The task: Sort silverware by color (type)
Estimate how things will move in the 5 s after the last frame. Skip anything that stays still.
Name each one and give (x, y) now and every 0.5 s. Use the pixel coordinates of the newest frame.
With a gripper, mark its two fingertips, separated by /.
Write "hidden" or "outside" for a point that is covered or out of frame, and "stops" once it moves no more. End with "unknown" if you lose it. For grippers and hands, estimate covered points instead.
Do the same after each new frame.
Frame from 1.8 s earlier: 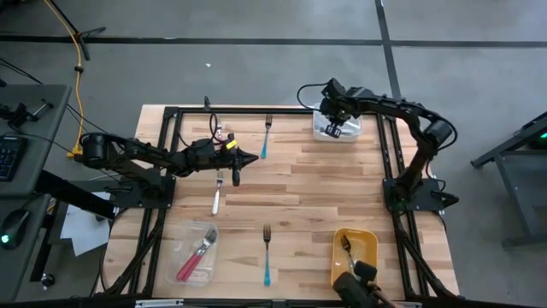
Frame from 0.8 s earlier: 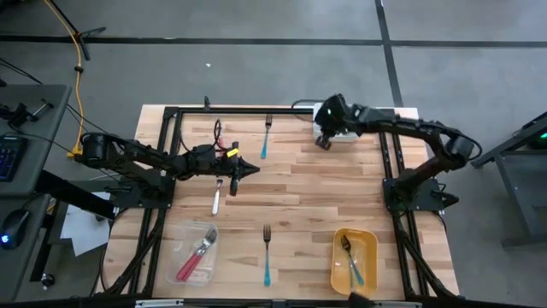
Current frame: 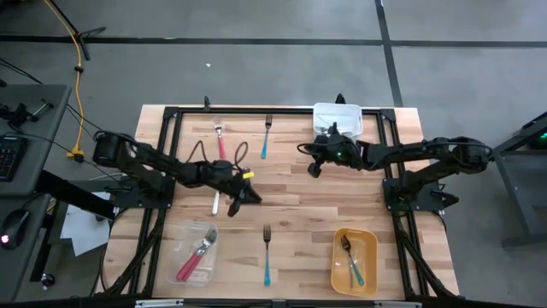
robot's left gripper: (262, 201)/(261, 203) (266, 223)/(264, 229) (267, 226)/(266, 231) (270, 225)/(268, 230) (271, 221)/(270, 227) (270, 221)/(268, 229) (269, 222)/(267, 230) (269, 222)/(268, 230) (271, 223)/(269, 232) (270, 224)/(268, 230) (270, 224)/(270, 226)

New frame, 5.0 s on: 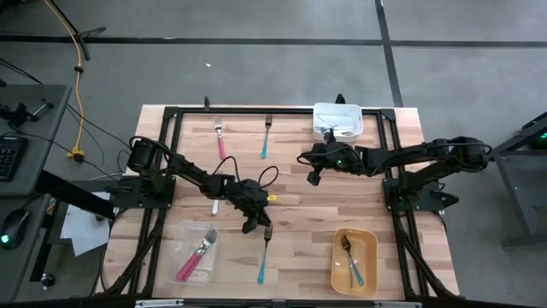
teal-handled fork: (265, 253) (269, 244) (273, 231) (276, 222) (277, 219) (286, 215) (308, 210) (346, 246) (350, 258) stops
robot's left gripper: (270, 224)/(270, 226) (272, 216)/(272, 216) (275, 199)/(275, 199) (276, 194)/(276, 194) (277, 191)/(277, 191) (278, 187)/(277, 190) (260, 166)/(261, 170) stops
robot's right gripper: (301, 155)/(301, 155) (300, 156)/(300, 156) (292, 197)/(293, 194) (280, 214)/(283, 207) (271, 214)/(274, 210) (275, 211)/(275, 211) (298, 207)/(298, 207) (338, 241)/(338, 241) (345, 256)/(345, 256) (349, 254)/(349, 254) (354, 254)/(360, 252)

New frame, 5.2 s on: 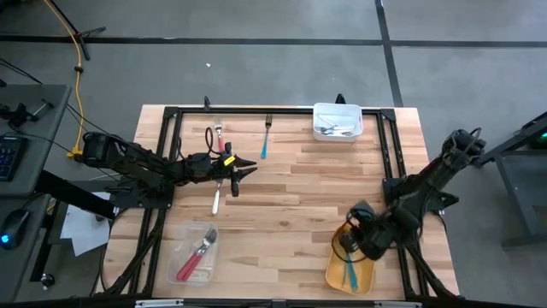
pink-handled fork: (220, 139) (220, 139) (220, 139) (220, 139) (220, 139) (219, 142) (216, 146) (211, 158) (201, 203) (197, 243) hidden
robot's left gripper: (257, 164)/(258, 168) (260, 162)/(261, 166) (256, 158)/(257, 160) (230, 159)/(234, 164) (213, 134)/(221, 137) (215, 139)/(223, 142) (218, 140)/(219, 141) (213, 156)/(214, 157) (200, 196)/(201, 197) (191, 241)/(192, 242) (192, 247)/(193, 248)
robot's right gripper: (350, 237)/(353, 235) (311, 196)/(311, 196) (299, 143)/(299, 143) stops

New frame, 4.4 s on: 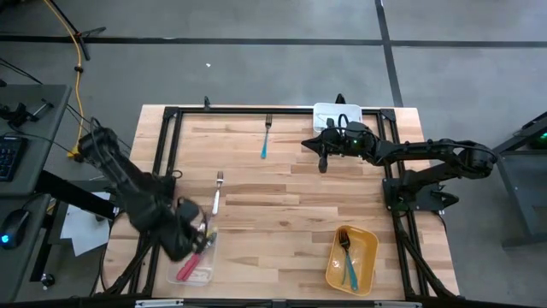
pink-handled fork: (197, 243) hidden hidden hidden hidden (188, 251) stops
teal-handled fork: (266, 136) (266, 136) (266, 136) (266, 136) (266, 136) (266, 136) (266, 136) (265, 135) (265, 132) (271, 130) (276, 129)
robot's left gripper: (193, 234)/(194, 235) (192, 249)/(194, 250) (186, 248)/(192, 252) (215, 208)/(220, 214) (256, 165)/(257, 166) (262, 138)/(265, 141) (264, 126)/(270, 131) (263, 130)/(268, 135) (262, 134)/(262, 134) (266, 136)/(266, 136) (276, 129)/(276, 129)
robot's right gripper: (301, 143)/(301, 143) (302, 143)/(302, 143) (301, 141)/(301, 141) (299, 140)/(299, 140) (300, 143)/(300, 143) (302, 142)/(302, 142) (302, 142)/(302, 142) (302, 143)/(302, 143) (302, 144)/(302, 144) (302, 144)/(302, 144) (291, 153)/(293, 150)

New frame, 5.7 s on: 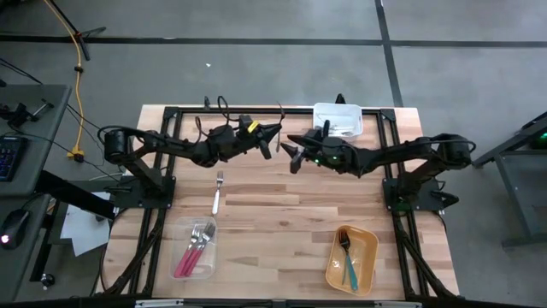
teal-handled fork: (279, 127) (280, 127) (288, 138) (303, 167) (329, 224) (348, 261) (349, 262) (349, 259) (348, 259) hidden hidden
robot's left gripper: (281, 125)/(281, 125) (282, 126)/(282, 126) (284, 134)/(285, 136) (281, 154)/(283, 159) (274, 152)/(275, 155) stops
robot's right gripper: (281, 143)/(287, 136) (276, 137)/(280, 134) (280, 140)/(280, 140) (300, 166)/(300, 166) (327, 236)/(327, 236) (345, 279)/(345, 279) (348, 277)/(348, 277) (352, 272)/(352, 272) (350, 271)/(352, 270) (343, 259)/(346, 257) (338, 254)/(338, 253)

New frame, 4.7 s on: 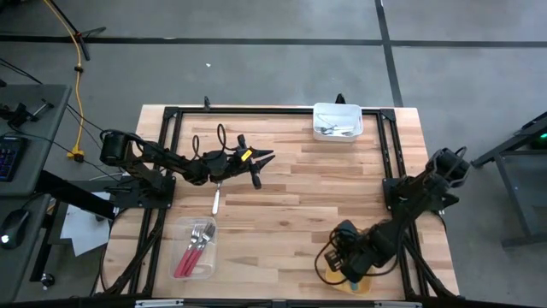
teal-handled fork: (349, 260) (349, 260) (349, 260) (350, 259) (351, 258) (351, 258) (351, 256) (351, 250) (350, 246) stops
teal-handled fork: hidden hidden (348, 258) (348, 258) (349, 258) (350, 258) (350, 255) (349, 249) (349, 245) stops
yellow plastic container: (352, 260) (352, 260) (352, 260) (354, 259) (356, 258) (356, 258) (355, 256) (354, 250) (354, 246) stops
teal-handled spoon: hidden hidden hidden hidden (352, 258) (352, 258) (352, 255) (352, 249) (351, 245) stops
robot's right gripper: (339, 252)/(339, 252) (340, 257)/(340, 257) (347, 255)/(347, 255) (341, 256)/(341, 256) (349, 252)/(349, 252) (348, 246)/(348, 246) (365, 232)/(365, 232) (350, 217)/(350, 217) (334, 220)/(334, 220) (335, 225)/(335, 225) (343, 244)/(352, 240)

